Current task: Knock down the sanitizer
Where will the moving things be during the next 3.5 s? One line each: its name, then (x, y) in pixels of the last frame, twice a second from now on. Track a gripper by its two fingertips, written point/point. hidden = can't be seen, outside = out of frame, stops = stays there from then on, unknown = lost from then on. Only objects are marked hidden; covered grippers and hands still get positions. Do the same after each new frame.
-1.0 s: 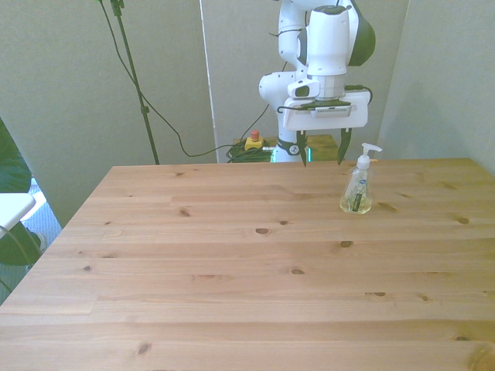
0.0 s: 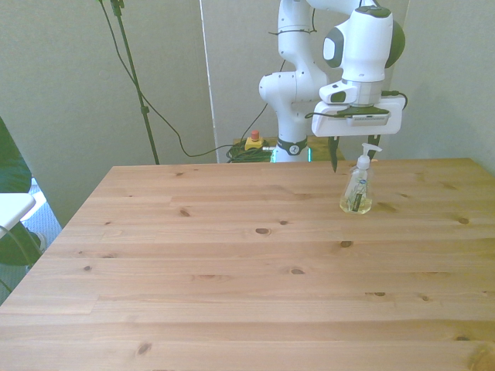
clear sanitizer pump bottle: (359, 186) (359, 201) (358, 215) (358, 230) (359, 234) stops
robot gripper: (335, 172)/(367, 170) (343, 178)/(365, 176) (350, 183)/(363, 182) (358, 189)/(361, 189) (354, 204)/(357, 204) (353, 212)/(358, 212) (354, 207)/(368, 208) (351, 191)/(379, 192)

